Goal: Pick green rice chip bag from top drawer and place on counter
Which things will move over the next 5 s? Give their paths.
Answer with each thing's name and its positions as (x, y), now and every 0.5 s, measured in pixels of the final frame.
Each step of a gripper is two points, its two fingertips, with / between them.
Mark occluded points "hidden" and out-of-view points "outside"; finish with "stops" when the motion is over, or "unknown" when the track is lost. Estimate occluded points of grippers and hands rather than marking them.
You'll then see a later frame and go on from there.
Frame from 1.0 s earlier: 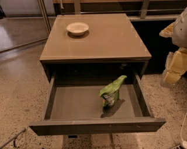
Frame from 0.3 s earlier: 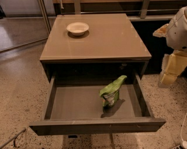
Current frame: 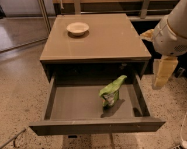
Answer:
robot gripper with yellow fingers: (140, 36)/(156, 88) (120, 44)/(144, 90) (108, 53)/(132, 91) (104, 60)/(127, 93) (104, 66)/(125, 96) (108, 70)/(129, 99) (108, 74)/(130, 102) (108, 79)/(128, 103) (110, 85)/(121, 99) (113, 86)/(119, 95) (115, 81)/(120, 90)

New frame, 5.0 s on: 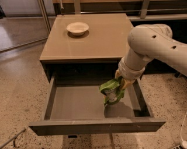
green rice chip bag: (113, 91) (112, 76) (112, 61) (112, 59) (113, 52) (113, 40) (110, 35) (108, 35) (105, 36) (103, 41) (103, 42)
robot gripper with yellow fingers: (115, 81)/(120, 90) (116, 67)/(120, 76) (116, 53)/(120, 62) (116, 50)/(120, 60) (117, 42)/(121, 52) (117, 30)/(121, 40) (115, 25)/(118, 34) (112, 25)/(115, 34) (110, 29)/(114, 38) (109, 39)/(112, 47) (108, 42)/(112, 50)

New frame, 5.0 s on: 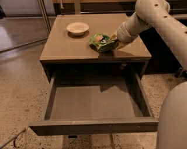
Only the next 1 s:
robot gripper with yellow fingers: (108, 42)/(112, 50) (108, 41)/(112, 51) (106, 40)/(115, 56)

